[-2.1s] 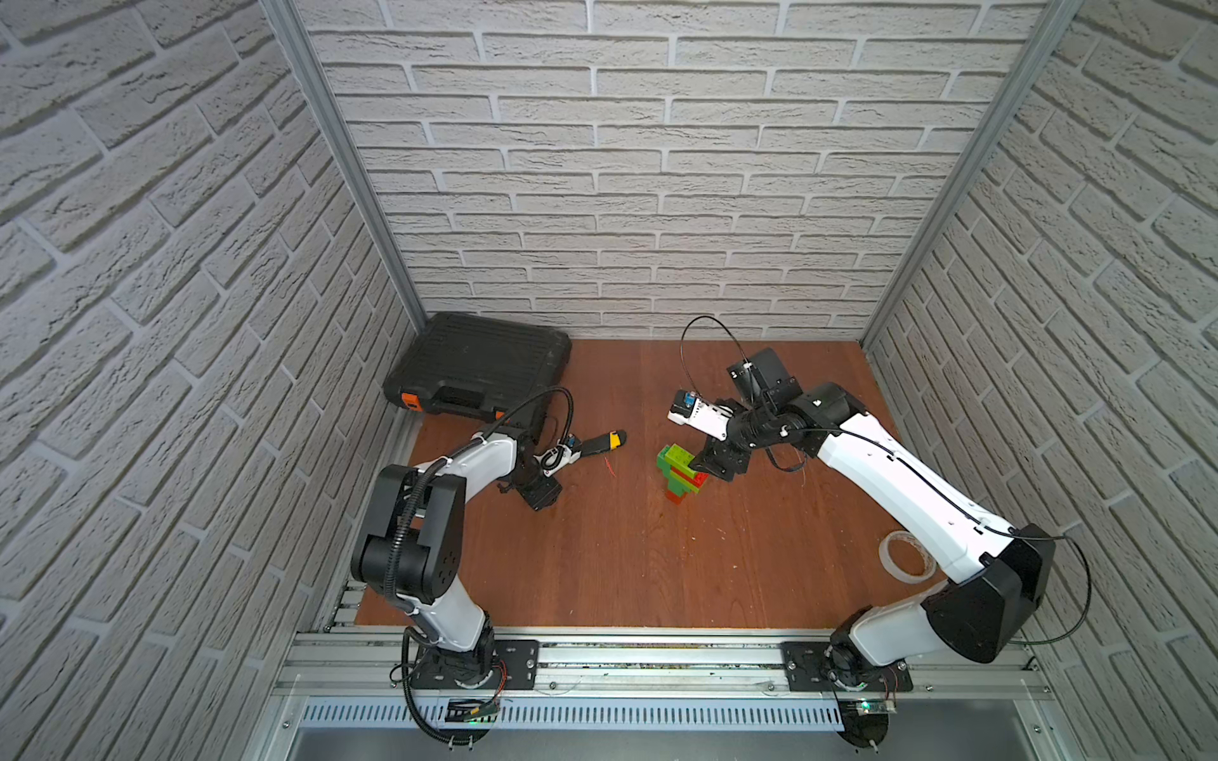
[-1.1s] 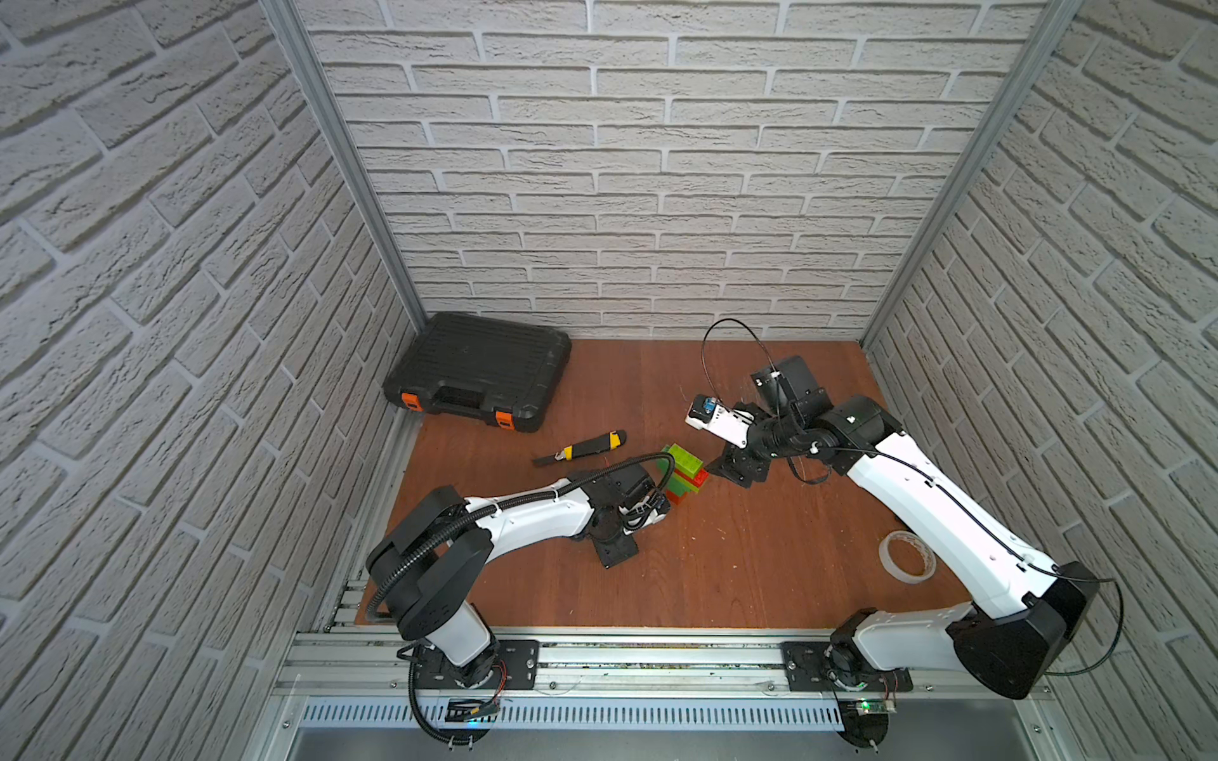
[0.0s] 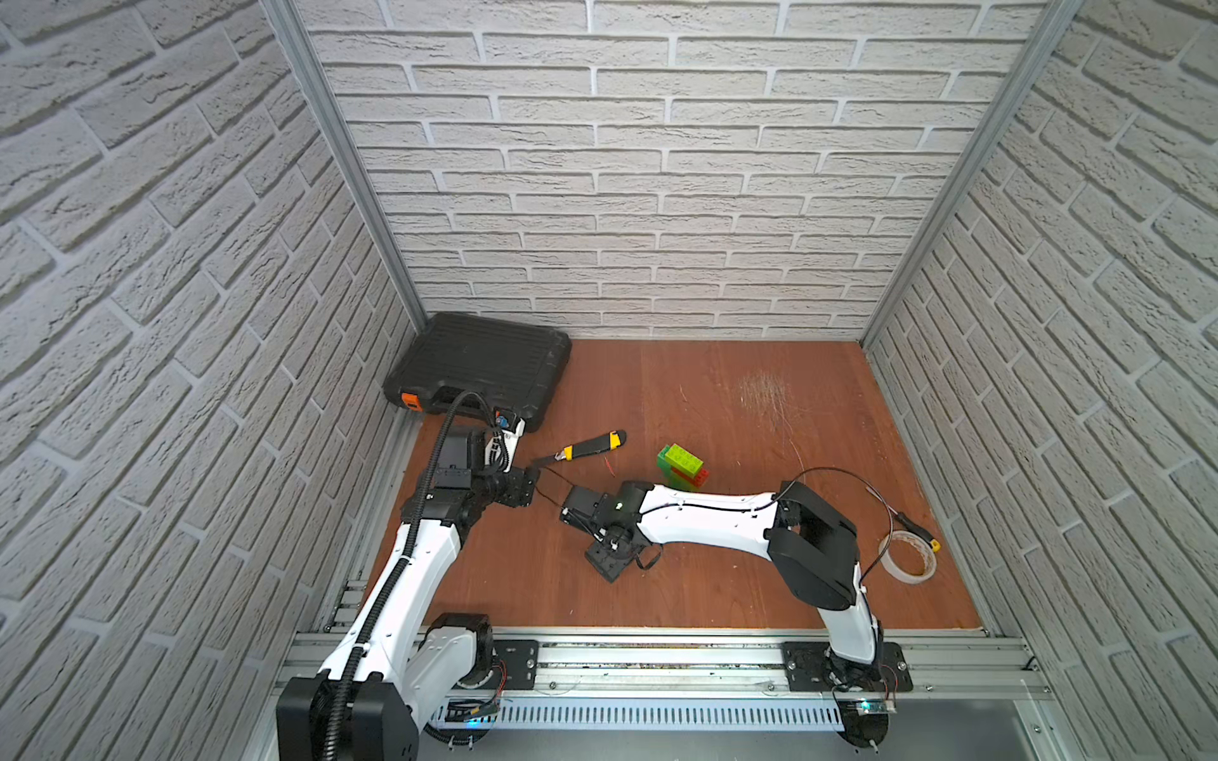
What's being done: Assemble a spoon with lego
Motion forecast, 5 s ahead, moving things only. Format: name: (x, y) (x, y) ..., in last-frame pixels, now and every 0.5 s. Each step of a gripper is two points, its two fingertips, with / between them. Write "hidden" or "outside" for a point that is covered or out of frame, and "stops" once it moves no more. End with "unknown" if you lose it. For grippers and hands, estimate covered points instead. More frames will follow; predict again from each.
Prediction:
robot's left gripper: (502, 463)/(538, 473) (502, 464)/(539, 474) (506, 464)/(542, 475) (590, 467)/(617, 492) (629, 465)/(654, 492) stops
robot's right gripper: (605, 565)/(628, 541) (601, 556)/(619, 540) (607, 545)/(618, 534) (692, 433)/(703, 420) (684, 455)/(693, 442) stops

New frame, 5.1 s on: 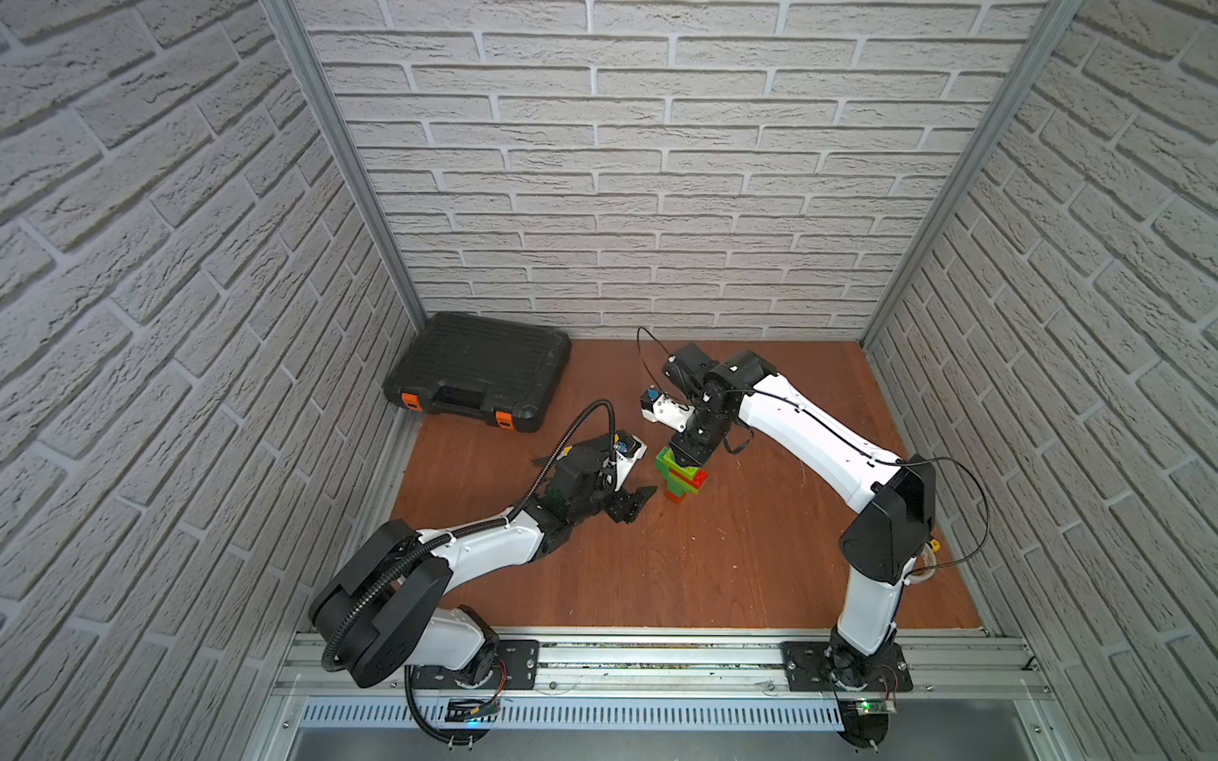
green, lime and red lego assembly: (679, 472) (679, 472) (679, 472) (679, 472) (679, 472) (679, 472) (679, 472) (672, 474) (654, 479) (635, 485) (626, 482)
robot's left gripper: (628, 464)/(655, 489) (628, 465)/(655, 490) (628, 466)/(655, 491) (628, 466)/(655, 490) (627, 467)/(653, 491) (624, 471)/(650, 497) (622, 472)/(649, 498) (622, 472)/(649, 498) (617, 466)/(645, 492) (587, 426)/(620, 447) (586, 434)/(619, 450)
robot's right gripper: (682, 462)/(691, 451) (684, 460)/(693, 449) (684, 461)/(693, 449) (684, 462)/(693, 451) (685, 462)/(694, 451) (682, 464)/(691, 452) (680, 463)/(689, 451) (677, 477)/(689, 463) (677, 473)/(687, 462) (650, 478)/(657, 476) (633, 479)/(638, 480)

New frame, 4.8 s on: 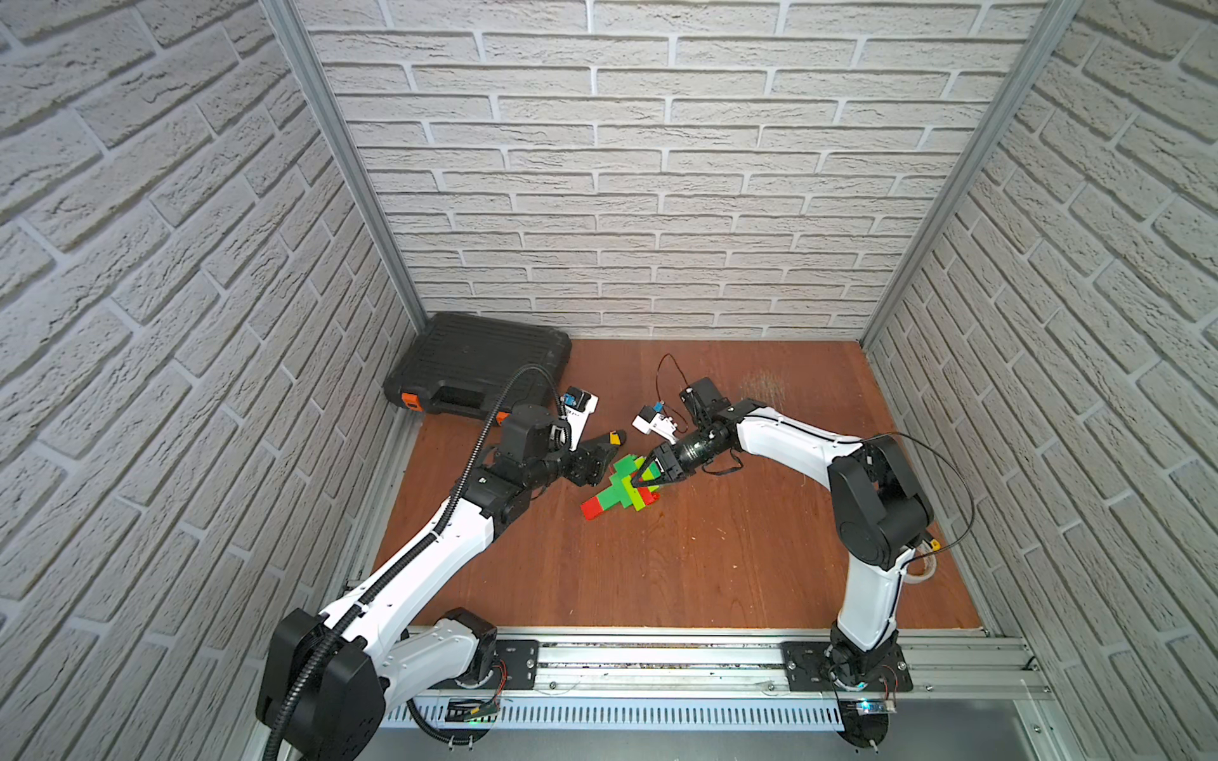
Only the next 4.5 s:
green, lime and red lego assembly: (624, 487) (628, 476) (638, 462) (638, 459) (630, 478) (630, 479) (633, 485) (640, 493) (647, 501) (653, 508)
robot's left gripper: (584, 431)/(617, 448) (589, 430)/(622, 445) (597, 434)/(629, 446) (604, 428)/(635, 441) (603, 431)/(640, 444) (603, 444)/(636, 445) (610, 486)/(644, 488) (627, 509)/(664, 517) (464, 451)/(511, 444) (462, 450)/(507, 445)
robot's right gripper: (634, 483)/(639, 483) (640, 474)/(644, 476) (650, 464)/(651, 467) (649, 458)/(649, 463) (649, 453)/(655, 461) (677, 452)/(700, 457) (704, 421)/(735, 415) (732, 442)/(772, 433) (786, 449)/(837, 450) (773, 451)/(820, 452)

